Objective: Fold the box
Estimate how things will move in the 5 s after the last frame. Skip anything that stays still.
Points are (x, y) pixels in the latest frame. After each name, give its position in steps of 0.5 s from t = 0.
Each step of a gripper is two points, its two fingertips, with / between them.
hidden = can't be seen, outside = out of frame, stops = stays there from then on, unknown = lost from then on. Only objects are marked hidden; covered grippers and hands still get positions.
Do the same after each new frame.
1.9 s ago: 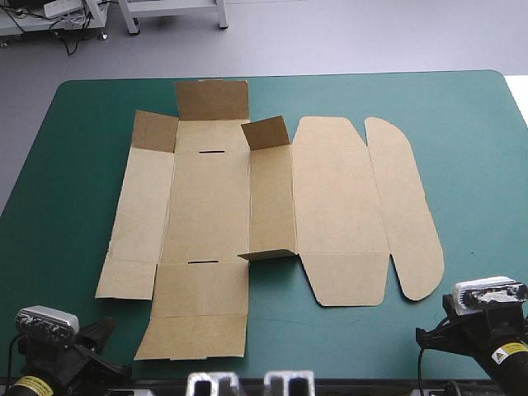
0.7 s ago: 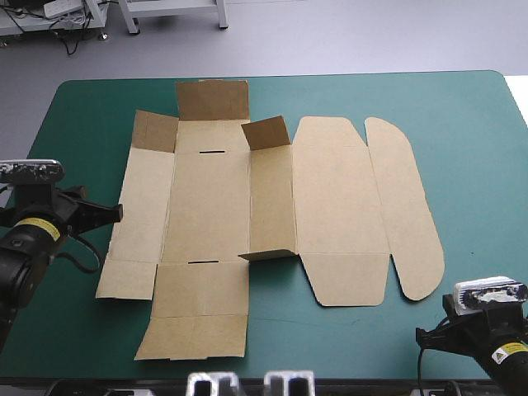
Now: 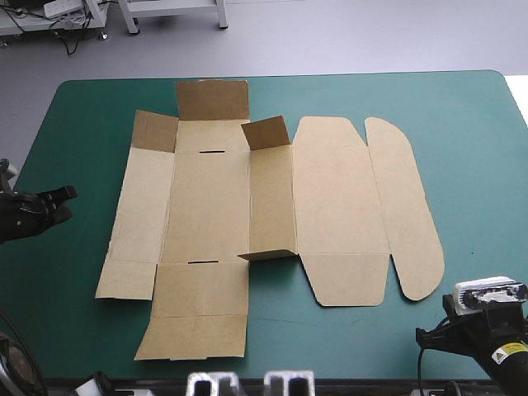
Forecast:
brown cardboard box: (266, 217) (266, 217) (266, 217) (266, 217) (265, 206) (264, 197) (275, 241) (296, 260) (294, 264) (291, 267) (290, 268)
left gripper: (75, 192)/(70, 215) (87, 202)/(69, 218) (117, 216)/(86, 230) (149, 226)/(125, 236) (154, 200)/(140, 206) (156, 169)/(152, 172) (196, 174)/(192, 174) (233, 191)/(232, 186) (237, 185)/(237, 179) (242, 180)/(243, 173) (243, 178)/(245, 171)
right gripper: (445, 321)/(450, 318) (445, 321)/(450, 318) (445, 321)/(450, 318) (445, 321)/(450, 318) (443, 322)/(449, 318) (441, 323)/(447, 319) (442, 324)/(448, 321) (451, 320)/(456, 316) (433, 239)/(437, 234) (416, 158)/(417, 151) (404, 140)/(403, 134)

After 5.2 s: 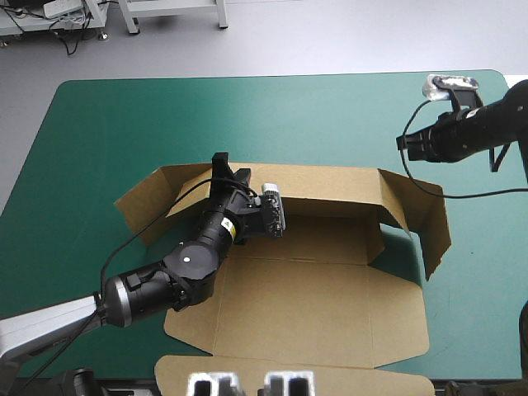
brown cardboard box: (290, 268) (286, 269) (283, 267) (281, 265) (278, 264) (274, 264) (284, 261) (302, 257) stops
left gripper: (243, 178)/(245, 171) (243, 178)/(245, 171) (249, 174)/(251, 167) (250, 171)/(252, 164) (250, 169)/(252, 162) (252, 169)/(253, 161) (256, 166)/(258, 159) (260, 159)/(263, 152) (263, 162)/(264, 153) (265, 169)/(266, 150) (268, 175)/(269, 146)
right gripper: (398, 146)/(398, 139) (396, 190)/(396, 185) (386, 233)/(386, 227) (380, 240)/(388, 232) (374, 241)/(389, 231) (366, 246)/(381, 235) (364, 231)/(382, 220) (370, 203)/(390, 195) (372, 187)/(388, 185) stops

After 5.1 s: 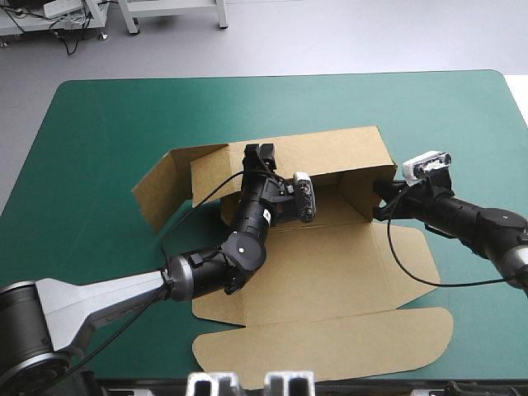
brown cardboard box: (303, 255) (305, 258) (308, 261) (309, 262) (305, 259) (298, 251) (295, 244) (295, 244) (295, 245) (300, 251) (283, 226)
left gripper: (268, 176)/(269, 146) (294, 185)/(299, 149) (319, 191)/(328, 149) (221, 102)/(244, 105) (133, 121)/(150, 136) (108, 173)/(110, 179) (117, 183)/(118, 189) (119, 181)/(116, 191) (119, 173)/(110, 194) (117, 168)/(108, 186) (87, 152)/(84, 164)
right gripper: (374, 186)/(385, 185) (374, 187)/(383, 186) (374, 187)/(381, 186) (378, 186)/(384, 185) (363, 174)/(369, 174) (342, 162)/(352, 163) (344, 146)/(359, 146) (352, 138)/(368, 139) (345, 151)/(361, 156) (340, 162)/(349, 164) (348, 134)/(354, 135)

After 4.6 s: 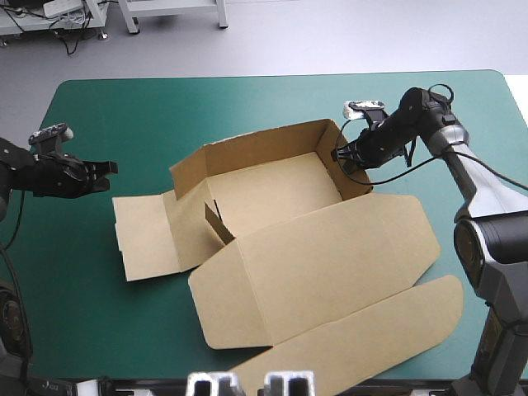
brown cardboard box: (300, 252) (280, 220) (258, 196) (249, 182) (256, 176) (269, 175) (279, 174) (289, 172) (297, 180) (300, 183) (300, 182)
left gripper: (116, 167)/(108, 185) (81, 149)/(79, 159) (69, 137)/(71, 144) (90, 126)/(92, 132) (115, 118)/(117, 124) (136, 115)/(137, 121) (153, 113)/(154, 119) (163, 112)/(165, 117) (183, 122)/(184, 129) (175, 110)/(177, 117) (138, 85)/(141, 92)
right gripper: (339, 163)/(346, 166) (349, 128)/(356, 129) (352, 109)/(358, 109) (350, 102)/(356, 102) (352, 97)/(359, 97) (357, 95)/(363, 95) (361, 92)/(367, 92) (362, 89)/(369, 89) (355, 93)/(362, 93) (356, 95)/(362, 95) (360, 97)/(367, 97)

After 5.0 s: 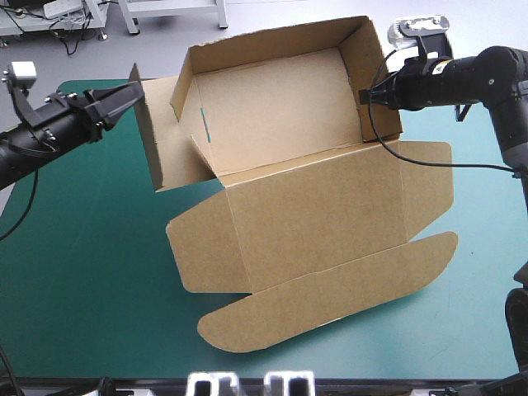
brown cardboard box: (300, 182) (291, 181) (284, 178) (276, 175) (275, 173) (277, 177) (281, 184) (279, 193) (275, 200) stops
left gripper: (140, 85)/(143, 92) (77, 83)/(81, 90) (85, 101)/(89, 107) (95, 118)/(98, 125) (124, 119)/(126, 125) (142, 115)/(144, 121) (154, 108)/(156, 115) (169, 108)/(171, 115) (182, 114)/(184, 121) (182, 123)/(183, 129) (176, 136)/(177, 143)
right gripper: (360, 97)/(366, 97) (369, 97)/(375, 97) (375, 97)/(382, 97) (381, 96)/(388, 96) (368, 90)/(374, 90) (356, 90)/(362, 90) (345, 93)/(351, 93) (333, 98)/(340, 98) (324, 102)/(331, 102) (318, 105)/(324, 105) (299, 115)/(306, 115)

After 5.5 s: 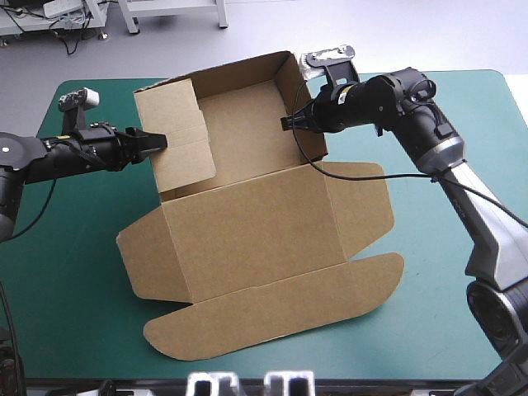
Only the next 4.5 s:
brown cardboard box: (257, 206) (266, 208) (287, 226) (261, 258) (259, 252) (254, 251) stops
left gripper: (165, 138)/(166, 144) (160, 142)/(161, 149) (194, 159)/(193, 166) (213, 170)/(203, 172) (218, 164)/(197, 171) (216, 171)/(191, 175) (210, 175)/(185, 176) (207, 161)/(184, 163) (205, 142)/(185, 146) (186, 126)/(173, 131)
right gripper: (283, 124)/(290, 124) (287, 122)/(294, 123) (307, 137)/(314, 137) (312, 172)/(318, 172) (312, 173)/(319, 173) (308, 174)/(315, 175) (300, 172)/(313, 174) (296, 165)/(314, 167) (292, 157)/(313, 157) (299, 150)/(321, 154)

